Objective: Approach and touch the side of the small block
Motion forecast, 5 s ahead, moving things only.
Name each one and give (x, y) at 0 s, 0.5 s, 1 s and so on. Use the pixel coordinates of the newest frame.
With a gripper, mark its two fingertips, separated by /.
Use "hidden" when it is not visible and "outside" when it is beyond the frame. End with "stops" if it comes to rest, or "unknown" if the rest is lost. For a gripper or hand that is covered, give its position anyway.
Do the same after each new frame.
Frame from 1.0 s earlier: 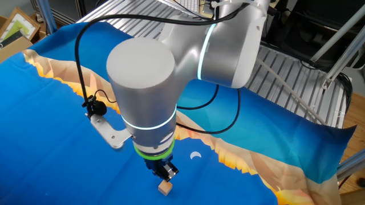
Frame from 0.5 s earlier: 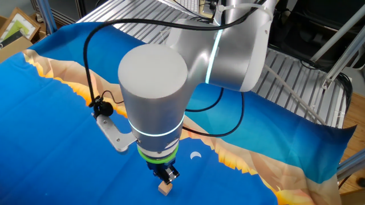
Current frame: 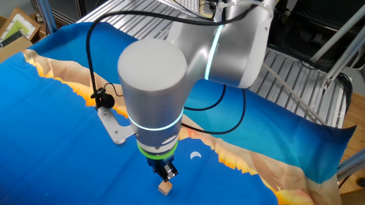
gripper: (159, 180)/(159, 180) (157, 178)/(157, 178) (151, 182)/(151, 182) (150, 185)/(150, 185) (153, 184)/(153, 184) (153, 185)/(153, 185) (152, 186)/(152, 186) (153, 186)/(152, 185) (154, 190)/(150, 185) (159, 192)/(146, 178) (157, 189)/(149, 181)

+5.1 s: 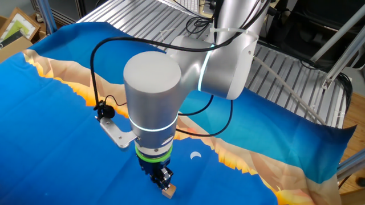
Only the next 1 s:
gripper: (158, 189)/(148, 180) (154, 181)/(154, 181) (155, 181)/(155, 181)

